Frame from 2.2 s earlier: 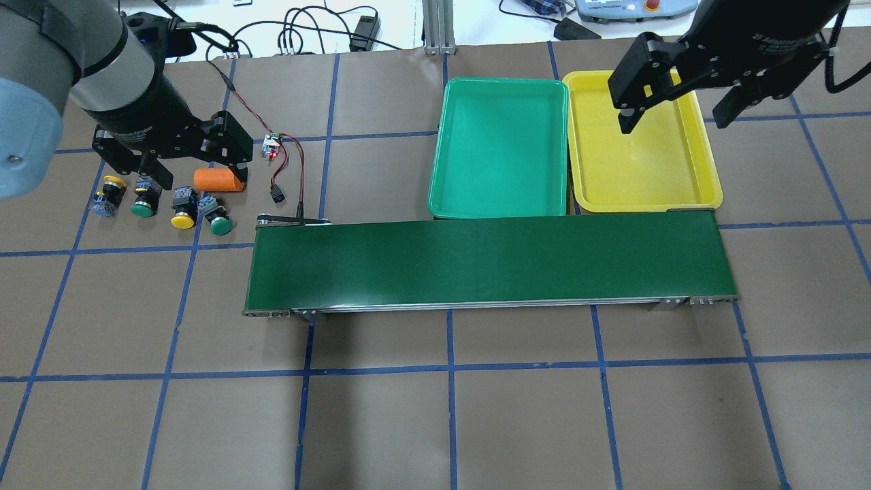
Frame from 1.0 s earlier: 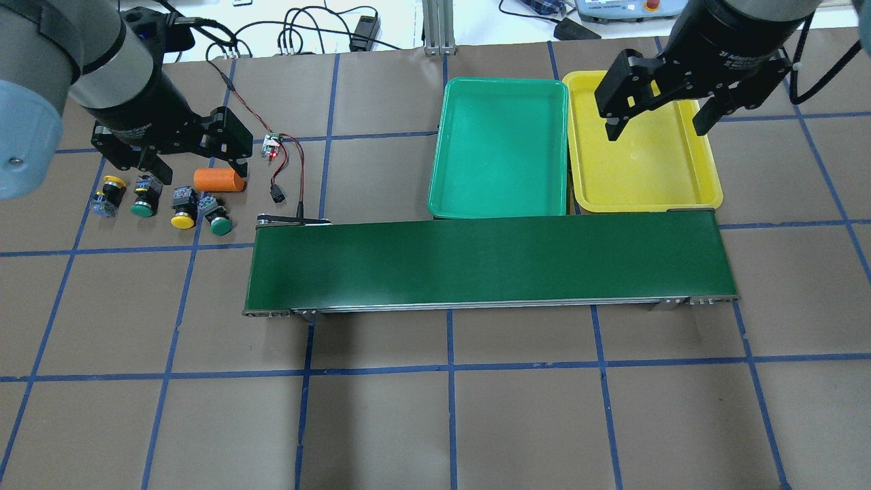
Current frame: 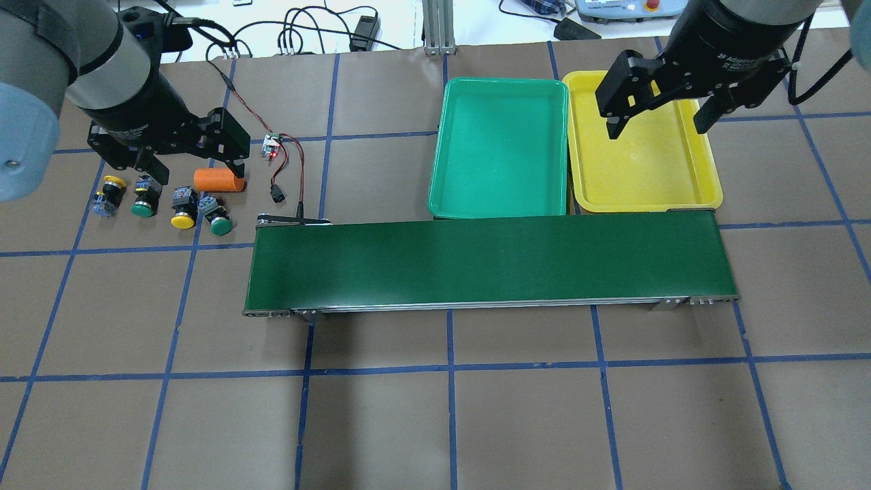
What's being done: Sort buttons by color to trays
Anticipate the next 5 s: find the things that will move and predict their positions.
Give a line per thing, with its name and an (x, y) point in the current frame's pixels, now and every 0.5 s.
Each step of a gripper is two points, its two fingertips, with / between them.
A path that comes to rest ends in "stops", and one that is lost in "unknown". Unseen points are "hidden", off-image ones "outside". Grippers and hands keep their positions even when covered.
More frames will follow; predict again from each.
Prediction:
robot's left gripper: (171, 179)/(239, 172) (155, 171)/(221, 162) (127, 147)/(188, 141) (107, 103)/(162, 102) (118, 96)/(166, 96) (132, 104)/(174, 104) (141, 112)/(181, 111) (151, 117)/(189, 116) (154, 119)/(191, 118) (159, 126)/(195, 126) (165, 126)/(199, 125)

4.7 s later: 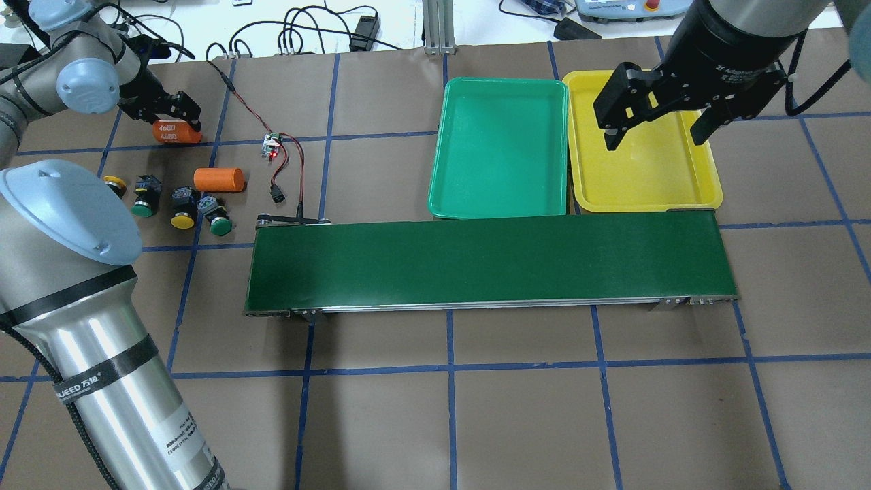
orange cylinder marked 4680: (176, 132) (176, 119) (209, 137) (236, 190) (253, 216) (269, 236) (282, 250) (290, 251) (299, 252) (308, 252) (318, 252)
robot's left gripper: (164, 128)/(198, 128) (162, 117)/(198, 116) (201, 127)/(242, 124) (222, 191)/(264, 189) (240, 228)/(283, 228) (258, 243)/(301, 245) (258, 239)/(304, 241) (221, 192)/(271, 194) (146, 151)/(197, 150) (145, 146)/(192, 146) (180, 156)/(222, 156)

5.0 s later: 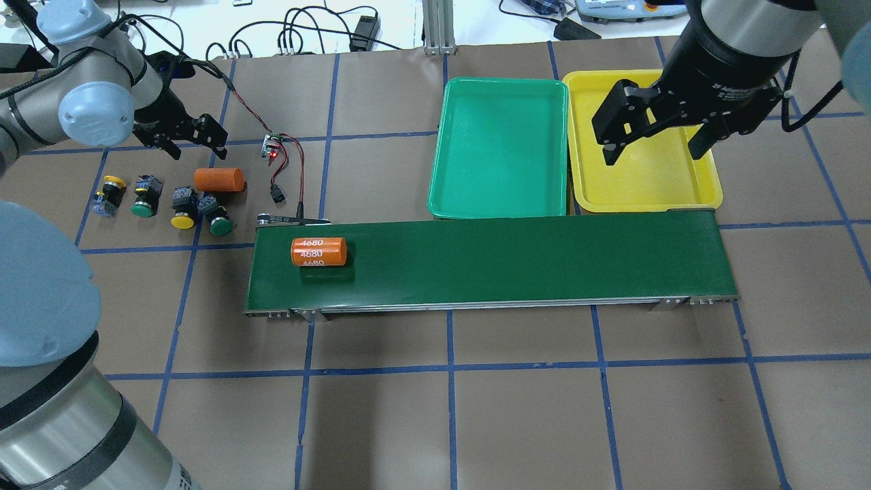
orange cylinder marked 4680: (318, 252) (329, 252) (339, 251) (348, 250) (358, 250) (367, 250) (377, 250) (386, 249) (394, 249) (404, 249) (415, 249)
plain orange cylinder: (219, 180) (219, 180) (219, 180) (217, 177) (211, 171) (205, 164) (236, 195) (262, 231) (271, 249) (284, 251) (297, 253)
robot's left gripper: (181, 157)/(223, 156) (192, 165)/(233, 164) (196, 169)/(236, 168) (200, 174)/(240, 173) (205, 175)/(241, 174) (190, 161)/(230, 159) (221, 185)/(264, 181) (245, 231)/(288, 228) (255, 248)/(299, 246) (263, 245)/(309, 244) (250, 228)/(298, 227)

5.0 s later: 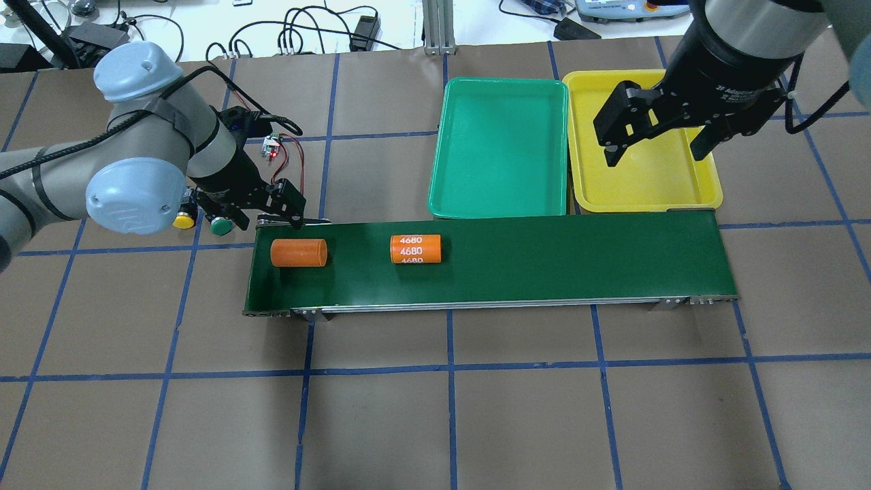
orange cylinder marked 4680: (415, 249) (426, 249) (437, 249) (447, 248) (458, 248) (469, 247) (480, 246) (490, 246) (500, 246) (511, 245) (521, 245)
plain orange cylinder: (298, 253) (309, 253) (319, 253) (329, 253) (339, 254) (349, 257) (360, 259) (370, 259) (380, 259) (391, 259) (402, 258)
yellow push button: hidden (109, 196) (109, 196) (109, 196) (109, 196) (109, 196) (108, 194) (108, 184) (144, 180) (210, 182) (242, 205)
robot's left gripper: (246, 226)/(295, 225) (130, 184)/(182, 180) (55, 169)/(105, 170) (66, 177)/(111, 181) (74, 193)/(115, 197) (82, 200)/(122, 204) (96, 204)/(116, 206) (98, 197)/(112, 199) (120, 174)/(135, 175) (198, 190)/(214, 190) (260, 230)/(276, 232)
robot's right gripper: (611, 159)/(690, 154) (611, 160)/(689, 156) (611, 164)/(689, 160) (613, 198)/(692, 193) (616, 222)/(695, 217) stops

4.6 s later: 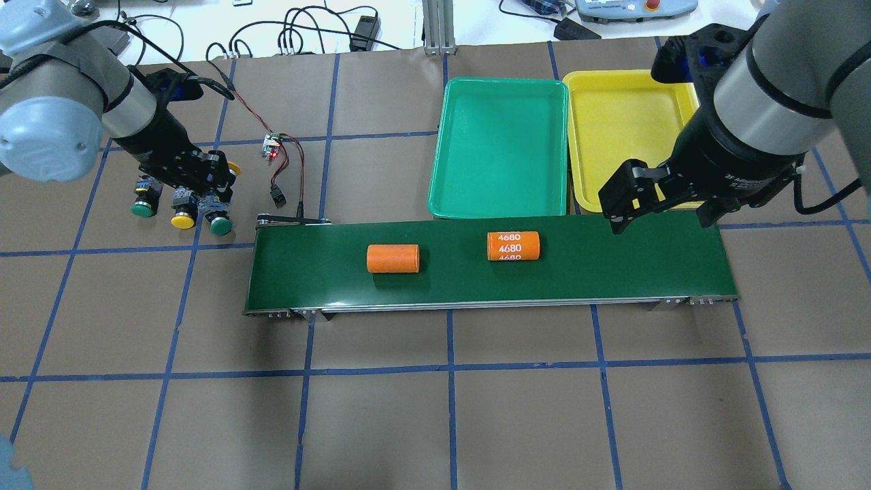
orange cylinder marked 4680: (513, 245) (523, 245) (533, 245) (543, 244) (554, 244) (563, 244) (573, 244) (582, 243) (593, 242) (602, 242) (612, 242)
plain orange cylinder: (393, 259) (403, 258) (413, 257) (423, 257) (433, 257) (443, 257) (453, 256) (462, 256) (472, 256) (481, 256) (492, 255)
yellow push button: (222, 182) (247, 210) (272, 237) (283, 248) (290, 252) (299, 251) (309, 251) (318, 250) (328, 250) (337, 250) (347, 250)
robot's left gripper: (212, 198)/(228, 198) (265, 235)/(281, 237) (268, 252)/(285, 253) (266, 259)/(284, 260) (234, 243)/(283, 245) (148, 204)/(202, 208) (88, 169)/(138, 174) (100, 166)/(144, 170) (107, 178)/(148, 181) (119, 187)/(157, 190) (140, 195)/(154, 196)

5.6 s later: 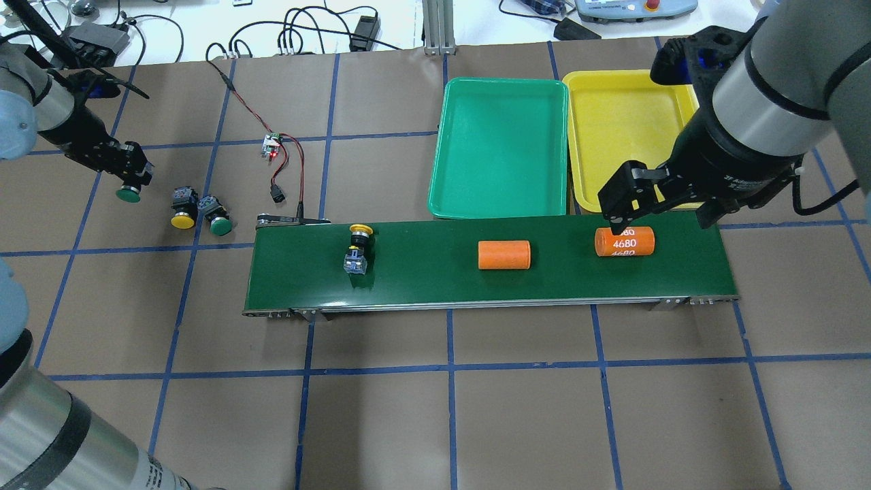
orange cylinder marked 4680: (625, 241) (634, 240) (644, 240) (654, 239) (664, 239) (674, 238) (684, 238) (694, 238) (704, 237) (715, 236) (723, 235)
plain orange cylinder: (504, 255) (514, 255) (524, 255) (534, 254) (543, 254) (553, 253) (563, 253) (573, 253) (582, 252) (592, 252) (600, 252)
yellow push button: (358, 249) (367, 249) (377, 249) (386, 249) (396, 248) (405, 248) (414, 248) (423, 247) (434, 247) (443, 246) (450, 246)
green push button: (135, 181) (182, 206) (229, 231) (260, 246) (271, 250) (281, 253) (291, 255) (300, 255) (310, 255) (320, 254) (328, 253)
robot's left gripper: (136, 181)/(150, 181) (180, 198)/(196, 197) (239, 230)/(255, 231) (259, 248)/(274, 249) (259, 249)/(280, 251) (228, 225)/(273, 230) (152, 188)/(203, 192) (125, 184)/(172, 186) (142, 192)/(180, 193) (155, 199)/(185, 200) (160, 202)/(189, 202)
robot's right gripper: (616, 225)/(695, 221) (616, 225)/(695, 221) (616, 226)/(695, 221) (616, 226)/(695, 221) (616, 226)/(695, 221) (617, 226)/(697, 221) (618, 226)/(697, 221) (621, 226)/(700, 219) (623, 224)/(703, 218) (622, 223)/(698, 217) (589, 230)/(651, 226)

